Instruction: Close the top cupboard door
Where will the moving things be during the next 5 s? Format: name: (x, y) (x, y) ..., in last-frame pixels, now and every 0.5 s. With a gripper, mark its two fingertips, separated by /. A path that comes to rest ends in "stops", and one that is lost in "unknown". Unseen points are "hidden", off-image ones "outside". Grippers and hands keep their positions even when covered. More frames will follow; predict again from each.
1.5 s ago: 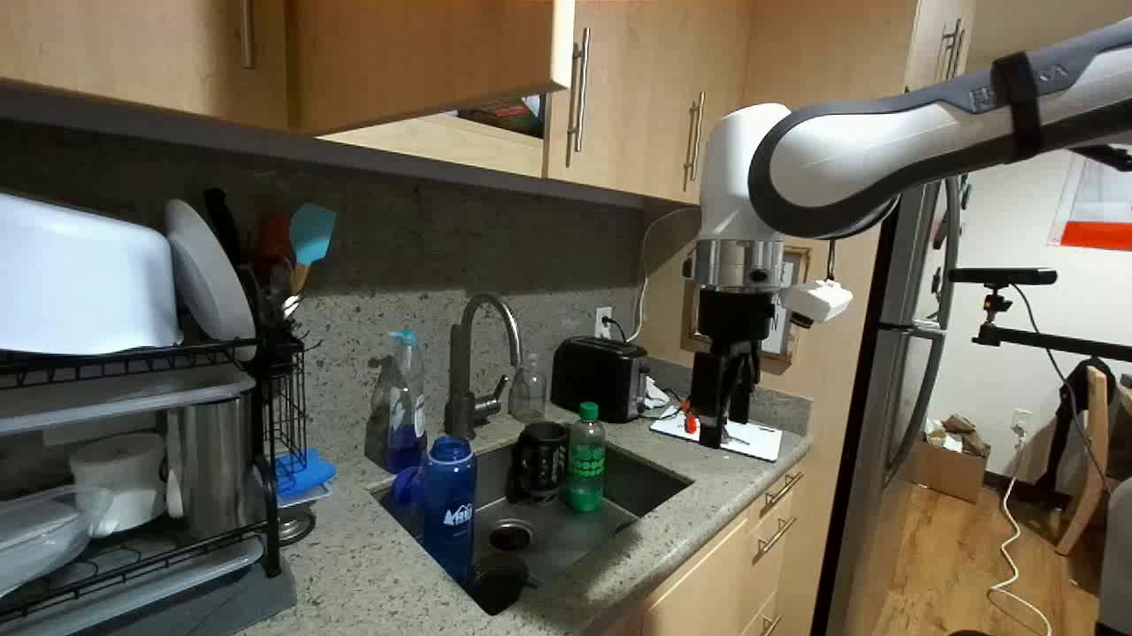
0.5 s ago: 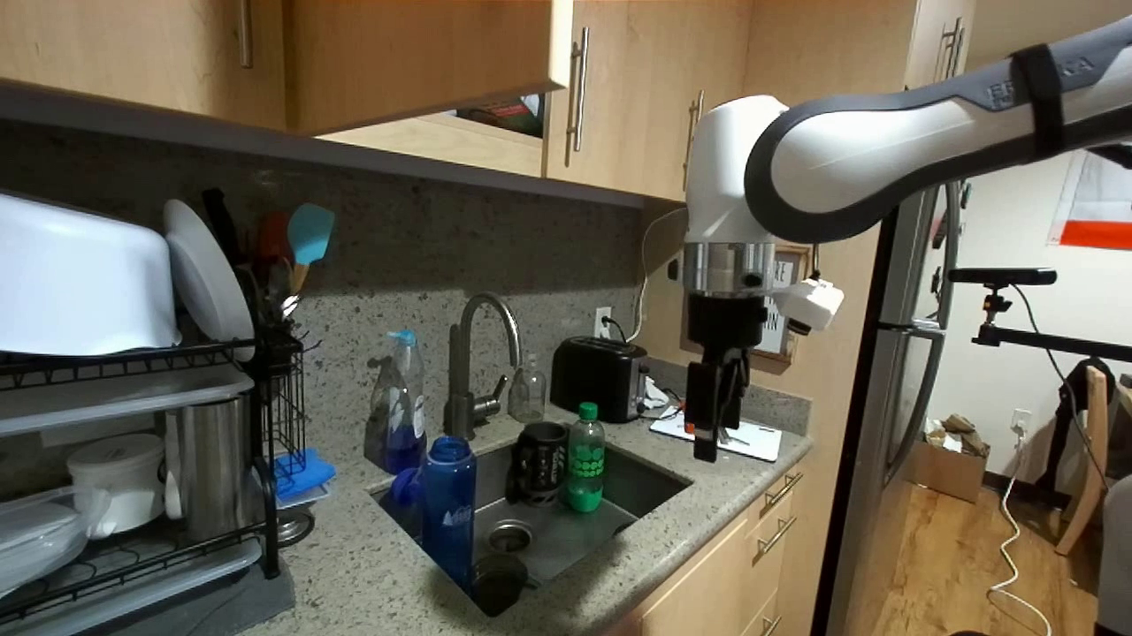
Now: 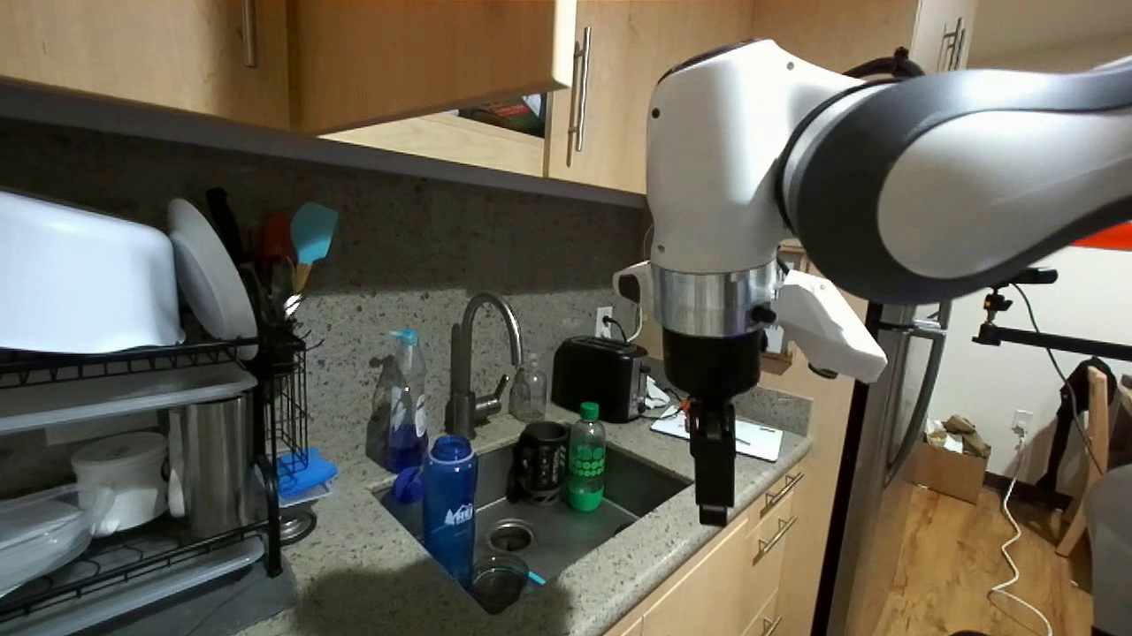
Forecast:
light wooden cupboard door: (426, 55) (426, 55) (426, 55) (426, 55) (426, 55) (426, 55) (426, 55) (426, 55) (426, 55) (431, 56) (449, 60)
gripper: (707, 449)/(711, 515) (704, 412)/(725, 492) (687, 343)/(708, 435) (653, 299)/(646, 389) (644, 290)/(627, 377) (612, 252)/(585, 336) (534, 131)/(493, 235) outside/(440, 15) outside outside/(510, 4) (583, 33)/(578, 38)

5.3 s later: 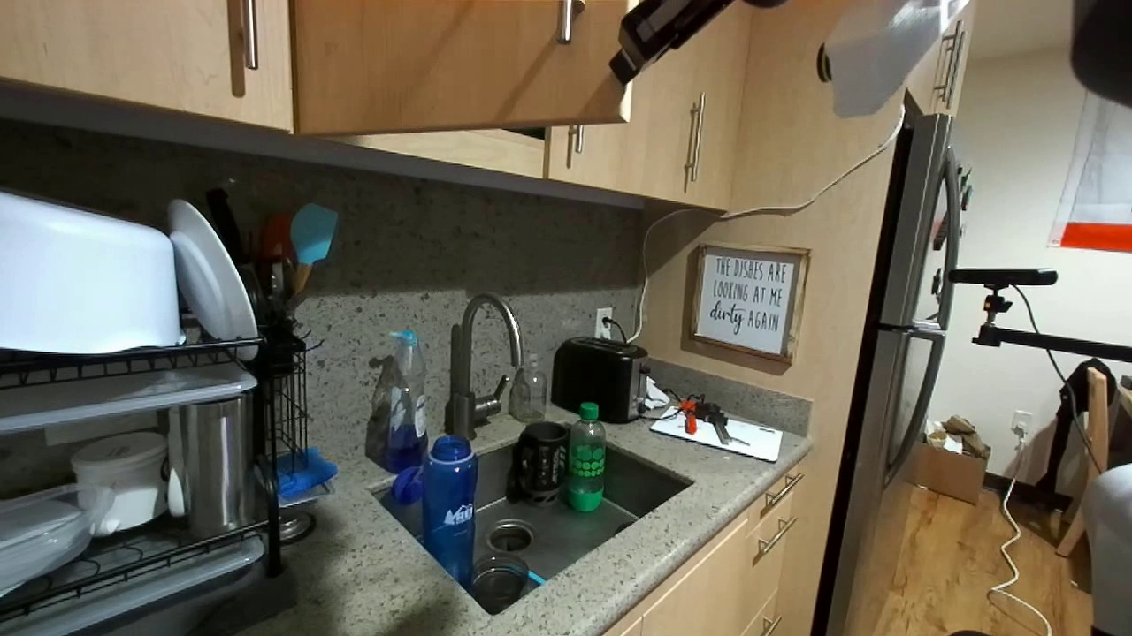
gripper: (622, 66)/(618, 70) (620, 128)/(616, 131) (635, 146)/(631, 149) (670, 146)/(666, 149) (669, 148)/(665, 150) (651, 70)/(646, 74) (679, 0)/(674, 3) (649, 38)/(645, 41) (635, 46)/(631, 48) (616, 86)/(613, 88) (638, 83)/(635, 84)

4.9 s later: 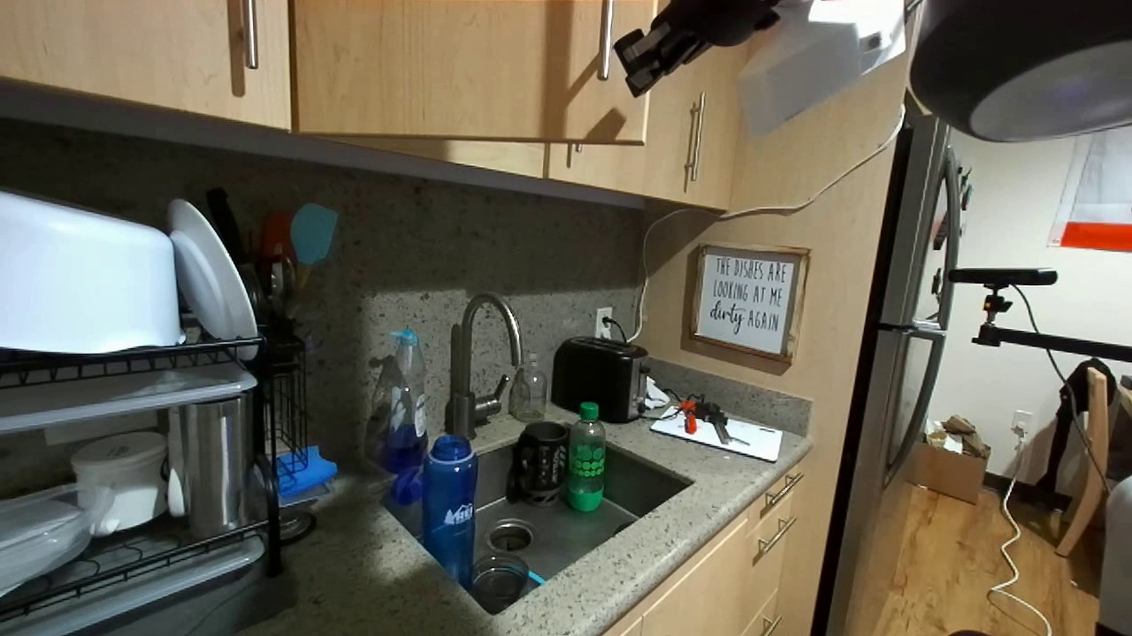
light wooden cupboard door: (472, 69) (472, 71) (471, 72) (469, 73) (466, 74) (461, 75) (455, 76) (449, 76) (442, 76) (436, 76) (430, 77)
gripper: (634, 84)/(632, 85) (651, 82)/(648, 83) (641, 92)/(638, 93) (619, 85)/(617, 86) (622, 93)/(620, 94) (621, 96)/(618, 97) (620, 95)/(617, 96) (609, 114)/(607, 115) (596, 111)/(593, 111) (587, 123)/(584, 124) (579, 127)/(577, 127)

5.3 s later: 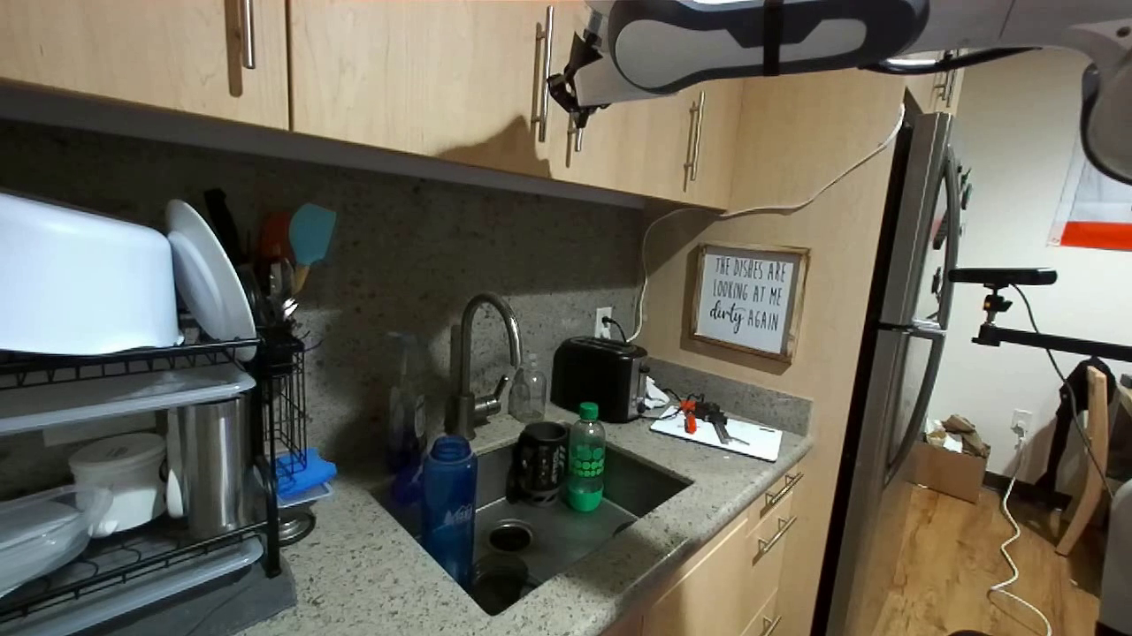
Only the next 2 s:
gripper: (579, 122)/(577, 122) (572, 121)/(570, 121) (572, 119)/(570, 119) (574, 117)/(572, 118) (588, 100)/(585, 101)

